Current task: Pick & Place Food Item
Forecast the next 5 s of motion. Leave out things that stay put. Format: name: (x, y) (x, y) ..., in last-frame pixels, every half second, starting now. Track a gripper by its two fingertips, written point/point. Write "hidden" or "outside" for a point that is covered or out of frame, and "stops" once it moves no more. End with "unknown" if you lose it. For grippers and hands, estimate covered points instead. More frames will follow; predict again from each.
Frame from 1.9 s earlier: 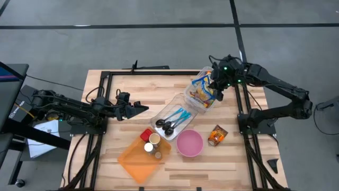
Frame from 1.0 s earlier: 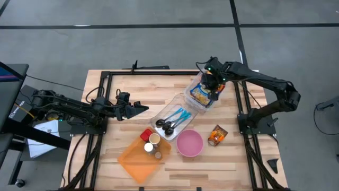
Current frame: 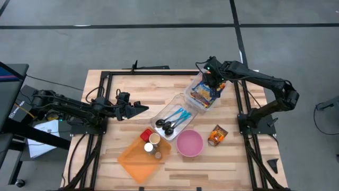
robot's left gripper: (149, 108)/(144, 110) (149, 108)/(145, 109) (149, 108)/(145, 109) (149, 107)/(145, 109) (147, 100)/(144, 104) (142, 94)/(139, 99) (143, 97)/(139, 102) stops
robot's right gripper: (209, 84)/(209, 84) (207, 87)/(207, 87) (207, 88)/(207, 84) (206, 87)/(208, 83) (207, 96)/(209, 93) (208, 118)/(212, 116) (209, 137)/(212, 137) (213, 140)/(216, 139) (221, 142)/(223, 138) (221, 141)/(222, 136) (221, 144)/(223, 139)

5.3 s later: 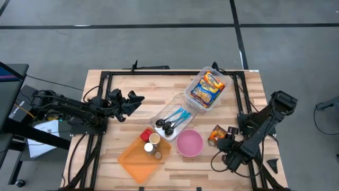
brown food pouch: (217, 135) (217, 135) (217, 136) (216, 137) (214, 139) (216, 139) (218, 127) (211, 107) (193, 100) (175, 93) (167, 91)
robot's left gripper: (144, 98)/(141, 103) (144, 98)/(141, 103) (144, 98)/(141, 102) (144, 98)/(141, 102) (144, 97)/(141, 102) (144, 98)/(141, 102) (144, 98)/(141, 102) (144, 96)/(140, 97) (146, 94)/(141, 97) (160, 95)/(151, 101) (159, 93)/(150, 99)
robot's right gripper: (222, 144)/(223, 139) (220, 143)/(220, 139) (219, 144)/(219, 139) (216, 147)/(216, 142) (214, 143)/(214, 142) (216, 144)/(216, 144) (216, 126)/(216, 126) (210, 110)/(210, 110) (192, 96)/(192, 96) (175, 92)/(175, 92) (171, 96)/(171, 96)

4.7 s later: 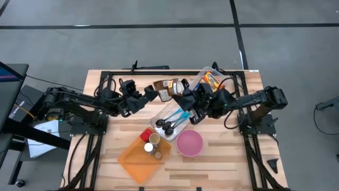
brown food pouch: (168, 90) (166, 92) (163, 94) (161, 96) (159, 97) (145, 100) (129, 108) (134, 108) (138, 117) hidden hidden
robot's left gripper: (159, 93)/(149, 100) (159, 93)/(151, 99) (162, 96)/(156, 101) (161, 96)/(158, 98) (157, 98)/(157, 99) (139, 103)/(139, 103) (122, 108)/(122, 108) (127, 107)/(127, 107) (131, 114)/(131, 114) (123, 142)/(123, 142) (122, 153)/(122, 153)
robot's right gripper: (172, 94)/(172, 94) (171, 95)/(171, 95) (168, 98)/(168, 98) (166, 101)/(166, 101) (167, 103)/(165, 101) (163, 111)/(162, 108) (166, 130)/(164, 128) (171, 140)/(168, 138) (176, 151)/(173, 150) stops

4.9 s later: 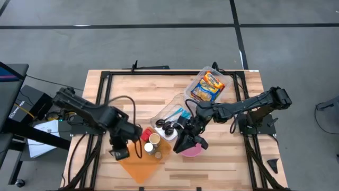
brown food pouch: hidden (136, 148) (138, 147) (140, 146) (142, 145) stops
robot's left gripper: (120, 151)/(120, 151) (131, 155)/(131, 155) (136, 152)/(136, 152) (139, 145)/(139, 145) (141, 145)/(142, 145) (141, 144)/(145, 145) (138, 139)/(145, 141) (149, 127)/(150, 132) (154, 117)/(154, 117) (141, 106)/(141, 106) (140, 101)/(140, 101)
robot's right gripper: (176, 152)/(174, 151) (186, 160)/(183, 159) (195, 164)/(193, 163) (199, 165)/(197, 164) (202, 164)/(199, 163) (202, 164)/(199, 163) (201, 164)/(198, 163) (191, 146)/(190, 145) (205, 123)/(205, 123) (217, 117)/(217, 117) (218, 118)/(218, 118)

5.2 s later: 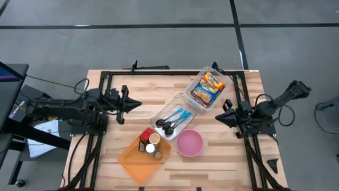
robot's left gripper: (142, 103)/(142, 103) (136, 111)/(136, 112) (134, 115)/(134, 115) (135, 117)/(135, 117) stops
robot's right gripper: (216, 118)/(216, 118) (213, 116)/(213, 116) (217, 114)/(217, 114) (216, 116)/(216, 116) (214, 126)/(214, 126) (217, 124)/(217, 124) (216, 124)/(216, 124) (214, 119)/(214, 119) stops

